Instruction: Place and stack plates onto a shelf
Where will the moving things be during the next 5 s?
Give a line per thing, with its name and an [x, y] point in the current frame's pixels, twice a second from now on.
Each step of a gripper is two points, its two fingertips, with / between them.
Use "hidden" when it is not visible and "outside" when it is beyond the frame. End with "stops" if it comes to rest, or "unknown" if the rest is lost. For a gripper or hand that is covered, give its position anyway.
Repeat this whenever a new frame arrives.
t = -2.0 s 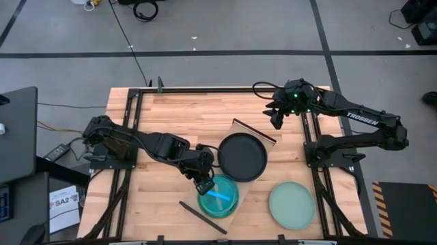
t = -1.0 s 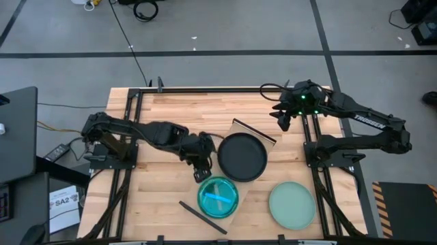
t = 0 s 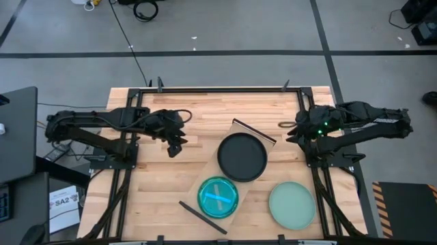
pale green plate: [292, 206] [292, 206] [292, 206] [292, 206] [292, 206] [292, 206] [293, 208] [293, 212] [294, 216] [297, 221] [290, 219]
robot's right gripper: [286, 140]/[288, 135] [287, 158]/[288, 151] [290, 176]/[291, 169] [289, 179]/[290, 172] [287, 184]/[287, 177] [288, 186]/[288, 180] [289, 186]/[289, 182] [289, 188]/[288, 187] [289, 193]/[288, 192] [290, 200]/[290, 199] [285, 196]/[285, 196]

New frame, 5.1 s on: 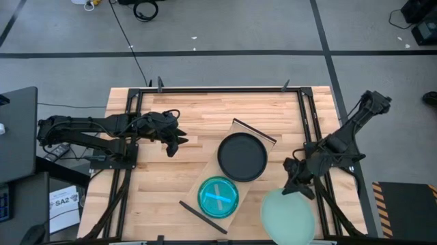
pale green plate: [288, 218] [274, 199] [261, 181] [253, 168] [246, 155] [242, 149] [243, 151] [243, 154] stops
robot's right gripper: [283, 194]/[283, 194] [274, 181]/[273, 180] [262, 156]/[262, 155] [256, 131]/[256, 131] [251, 126]/[251, 126] [249, 130]/[250, 129] [249, 131]/[249, 130] [249, 134]/[249, 132] [249, 135]/[250, 131] [249, 136]/[250, 130] [250, 140]/[250, 135]

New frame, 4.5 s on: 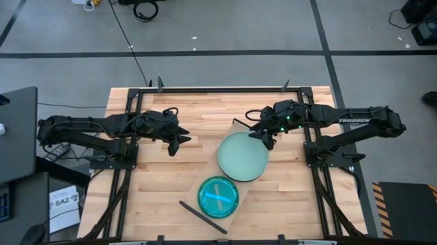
robot's left gripper: [189, 133]/[191, 139] [189, 133]/[191, 139] [189, 133]/[191, 139] [189, 133]/[191, 139] [189, 133]/[191, 139] [189, 133]/[191, 139] [189, 133]/[191, 139] [189, 133]/[191, 139] [189, 133]/[191, 139] [189, 133]/[191, 139] [174, 125]/[174, 133]
robot's right gripper: [249, 136]/[250, 130] [250, 140]/[250, 135] [262, 140]/[262, 139] [285, 130]/[285, 129] [290, 128]/[290, 128] [286, 129]/[286, 128] [280, 131]/[280, 130] [274, 134]/[274, 133] stops

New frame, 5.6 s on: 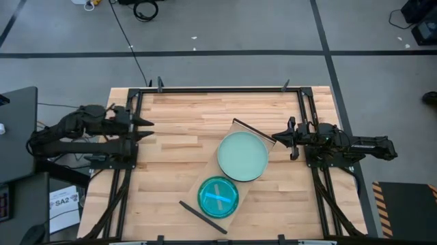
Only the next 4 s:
robot's left gripper: [156, 125]/[155, 133] [143, 126]/[142, 134] [162, 133]/[162, 141] [170, 137]/[169, 143] stops

